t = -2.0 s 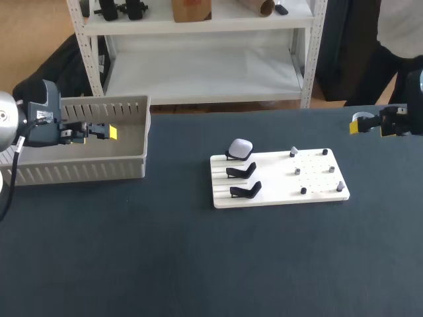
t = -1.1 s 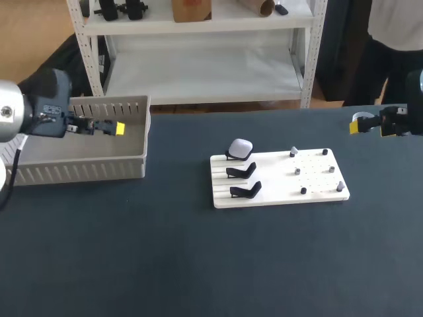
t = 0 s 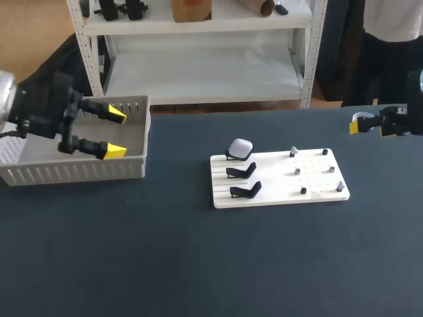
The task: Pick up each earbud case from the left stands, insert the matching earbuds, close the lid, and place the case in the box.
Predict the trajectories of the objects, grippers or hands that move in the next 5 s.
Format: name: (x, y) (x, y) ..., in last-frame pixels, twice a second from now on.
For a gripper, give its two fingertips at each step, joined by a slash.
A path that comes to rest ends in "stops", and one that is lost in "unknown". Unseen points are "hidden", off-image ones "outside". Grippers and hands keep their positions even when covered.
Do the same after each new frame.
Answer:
robot's left gripper: (125, 120)/(124, 150) (158, 120)/(165, 149) (194, 125)/(198, 150) (223, 132)/(227, 155) (224, 133)/(228, 156) (224, 133)/(228, 156) (224, 133)/(228, 156) (222, 134)/(226, 159) (221, 132)/(226, 158) (221, 135)/(226, 160) (228, 142)/(231, 157)

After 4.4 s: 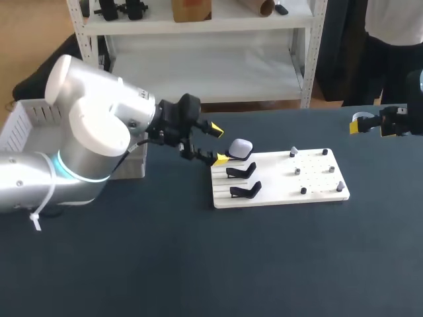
lavender earbud case: (241, 149) (241, 149) (241, 149) (241, 149) (241, 149) (241, 142) (241, 135) (253, 126) (262, 121) (271, 127) (274, 129)
robot's left gripper: (221, 135)/(226, 160) (227, 142)/(230, 156) (230, 144)/(233, 156) (234, 144)/(236, 156) (237, 146)/(239, 156) (238, 148)/(239, 154) (238, 134)/(239, 141) (251, 124)/(252, 132) (259, 119)/(259, 127) (268, 126)/(268, 134) (271, 129)/(271, 138)
robot's right gripper: (353, 130)/(382, 132) (353, 130)/(382, 132) (353, 130)/(382, 132) (353, 130)/(382, 132) (353, 130)/(382, 132) (353, 130)/(382, 132) (353, 130)/(382, 132) (320, 134)/(348, 133) (285, 143)/(312, 140) (277, 139)/(304, 136) (280, 136)/(305, 134)

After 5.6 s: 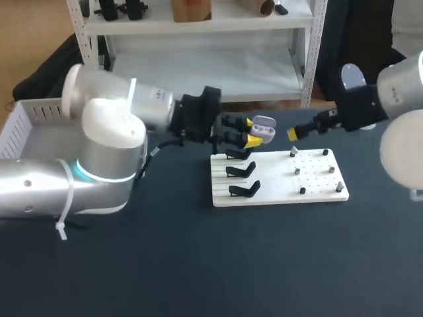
lavender earbud case: (263, 129) (248, 126) (247, 125) (240, 122) (227, 121) stops
robot's left gripper: (261, 132)/(261, 140) (246, 128)/(247, 136) (246, 128)/(247, 135) (242, 127)/(242, 133) (224, 125)/(224, 131) stops
robot's right gripper: (291, 135)/(316, 128) (315, 155)/(343, 144) (326, 173)/(357, 162) (330, 186)/(363, 172) (338, 191)/(361, 180) (336, 191)/(353, 182) (333, 194)/(350, 186) (336, 193)/(351, 186) (339, 191)/(349, 187) (341, 189)/(347, 186) (335, 161)/(341, 157)

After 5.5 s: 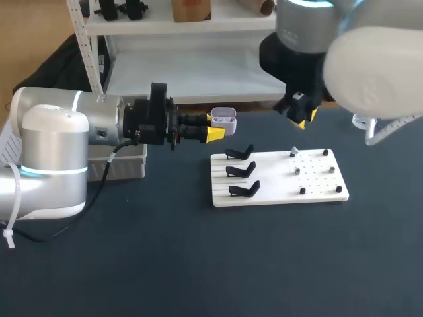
lavender earbud: hidden (278, 118) (273, 116) (249, 106) (233, 108) (229, 114) (227, 114) (225, 114) (226, 116) (226, 118) (227, 120)
robot's right gripper: (302, 124)/(307, 119) (289, 124)/(296, 120) (272, 121)/(281, 119) (244, 104)/(253, 105) (233, 110)/(240, 113) (228, 117)/(235, 120) (226, 114)/(233, 116) (225, 115)/(233, 117) (226, 115)/(233, 116) (228, 118)/(235, 120) (227, 121)/(235, 123)

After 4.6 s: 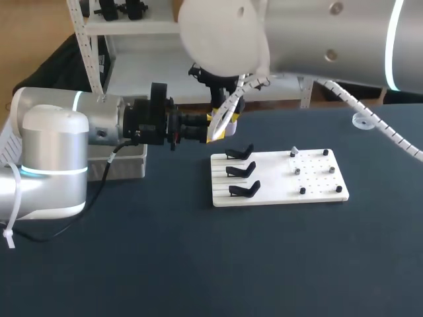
robot's right gripper: (228, 119)/(235, 121) (226, 120)/(236, 123) (224, 114)/(237, 117) (239, 123)/(269, 127) (248, 124)/(294, 132) (279, 126)/(321, 135) (278, 144)/(315, 152) (280, 149)/(304, 158) (287, 152)/(300, 157) (290, 153)/(300, 156) (292, 153)/(298, 156)

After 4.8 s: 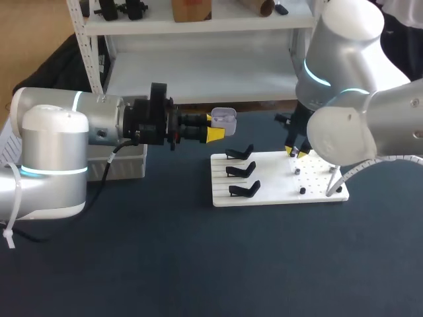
lavender earbud: (294, 151) (294, 143) (288, 118) (250, 101) (237, 106) (225, 111) (219, 114) (220, 114) (220, 115) stops
robot's right gripper: (293, 154)/(299, 156) (293, 144)/(300, 146) (284, 119)/(292, 120) (245, 103)/(254, 103) (225, 110)/(233, 109) (216, 115)/(224, 114) (215, 118)/(223, 116) (217, 115)/(225, 114) (218, 117)/(226, 116) (217, 119)/(224, 118) (215, 122)/(223, 121)

